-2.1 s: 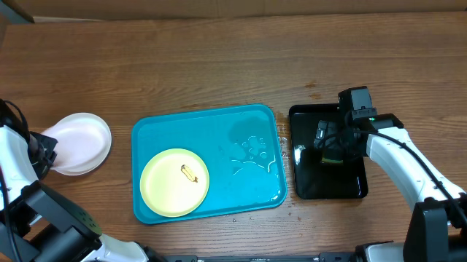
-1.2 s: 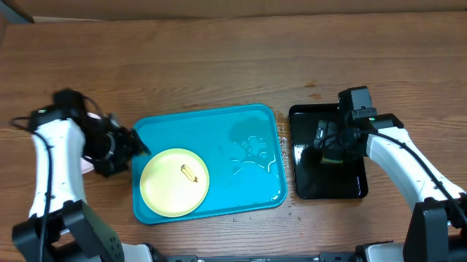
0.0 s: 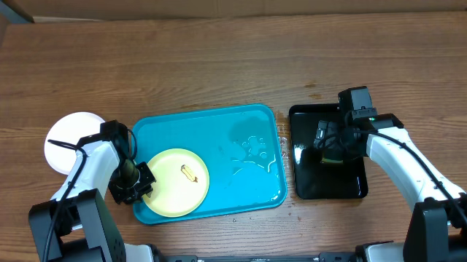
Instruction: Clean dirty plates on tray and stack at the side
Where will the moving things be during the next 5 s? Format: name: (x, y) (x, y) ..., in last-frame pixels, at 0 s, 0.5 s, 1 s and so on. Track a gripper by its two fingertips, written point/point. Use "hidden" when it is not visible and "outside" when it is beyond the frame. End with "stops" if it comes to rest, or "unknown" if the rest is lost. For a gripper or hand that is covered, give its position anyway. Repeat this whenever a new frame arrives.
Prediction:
yellow plate: (174, 183) (188, 172) (212, 154) (225, 150) (222, 155) stops
robot's left gripper: (142, 201)/(148, 197) (155, 194)/(155, 194) (187, 168)/(189, 167) (194, 166)/(199, 165) (190, 158)/(190, 158) (186, 158)/(192, 157) (189, 161)/(190, 161) stops
robot's right gripper: (321, 141)/(356, 145) (321, 141)/(356, 145) (321, 141)/(356, 145) (321, 141)/(356, 145) (321, 141)/(356, 145) (321, 141)/(356, 145) (321, 140)/(350, 144) (329, 157)/(337, 158) (324, 145)/(345, 148) (333, 149)/(333, 149) (322, 135)/(344, 138)

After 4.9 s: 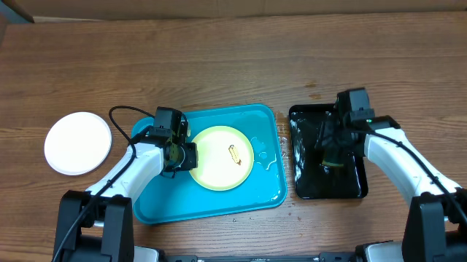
green and yellow sponge: (333, 155) (333, 155) (329, 151) (325, 146) (328, 154) (330, 160) (329, 157) (331, 154) (330, 153) (312, 147) (257, 136)
robot's right gripper: (322, 138)/(344, 141) (327, 140)/(337, 141) (318, 137)/(338, 140) (327, 164)/(336, 165) (322, 154)/(345, 157) (318, 152)/(341, 155) (329, 155)/(330, 155) (330, 147)/(330, 147) (330, 152)/(331, 152) (310, 138)/(310, 138) (251, 141)/(251, 141)

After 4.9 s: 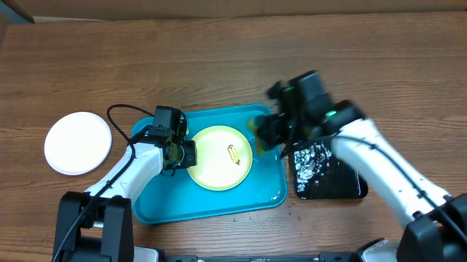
green and yellow sponge: (260, 135) (247, 143) (239, 148) (238, 148) (238, 149) (237, 150) (239, 151) (240, 153) (239, 156) (239, 156) (244, 149)
robot's right gripper: (260, 135)/(260, 135) (244, 145)/(244, 145) (246, 143)/(246, 143) (241, 146)/(251, 142) (242, 150)/(252, 146) (243, 148)/(249, 146) (245, 152)/(250, 149) (248, 152)/(248, 151) (246, 155)/(246, 155) (241, 158)/(241, 158) (245, 146)/(245, 146)

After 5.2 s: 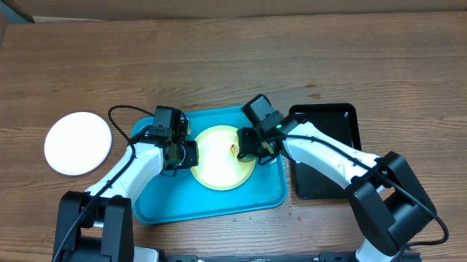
green and yellow sponge: (247, 146) (240, 151) (237, 147) (236, 144) (235, 140) (232, 141) (231, 145) (225, 149) (214, 144) (210, 136) (218, 147)
robot's right gripper: (248, 150)/(248, 150) (246, 156)/(246, 156) (244, 151)/(244, 151) (242, 147)/(242, 147) (241, 143)/(242, 142) (239, 137)/(240, 137) (238, 150)/(240, 147) (233, 158)/(236, 155) (212, 153)/(213, 152) (225, 144)/(225, 144) (223, 150)/(223, 150)

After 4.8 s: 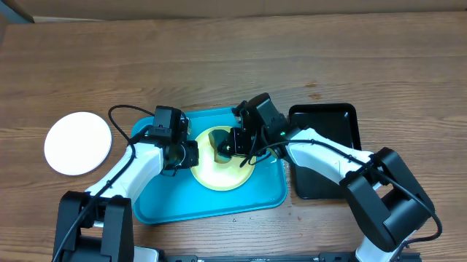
yellow plate: (223, 158) (223, 158) (223, 158) (223, 158) (213, 152) (211, 142) (218, 124) (227, 118) (234, 119) (233, 135) (235, 154)
green and yellow sponge: (220, 146) (215, 150) (221, 147) (234, 140) (289, 136) (325, 136) (333, 141) (336, 146) (334, 149) (334, 151) (331, 154)
robot's left gripper: (191, 159)/(191, 159) (191, 159)/(191, 159) (191, 159)/(191, 159) (191, 159)/(191, 159) (188, 162)/(188, 162) (174, 139)/(174, 139) (187, 122)/(187, 122) (210, 113)/(210, 113) (216, 113)/(216, 113) (215, 132)/(215, 132) (203, 151)/(203, 151)
robot's right gripper: (222, 149)/(223, 149) (217, 154)/(218, 154) (217, 155)/(217, 155) (238, 143)/(238, 143) (277, 137)/(277, 137) (331, 140)/(331, 140) (340, 146)/(340, 146) (332, 144)/(348, 148) (328, 148)/(349, 152) (337, 156)/(338, 156) (323, 150)/(343, 154)

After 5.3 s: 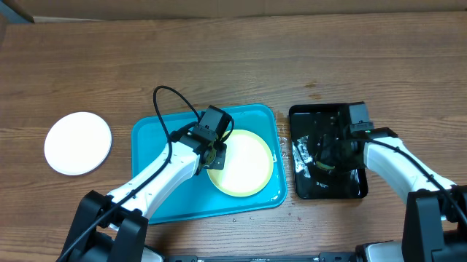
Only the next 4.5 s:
robot's left gripper: (208, 156)/(208, 156) (203, 158)/(210, 159) (202, 162)/(214, 164) (201, 176)/(212, 177) (191, 154)/(199, 155) (190, 173)/(200, 174) (202, 163)/(202, 163) (201, 164)/(204, 164) stops
robot's right gripper: (321, 157)/(331, 159) (318, 145)/(339, 148) (327, 145)/(331, 146) (322, 140)/(342, 143) (320, 141)/(343, 144) (320, 145)/(343, 148) (326, 158)/(338, 160) (328, 163)/(337, 164) (325, 166)/(344, 169) (328, 173)/(342, 175)

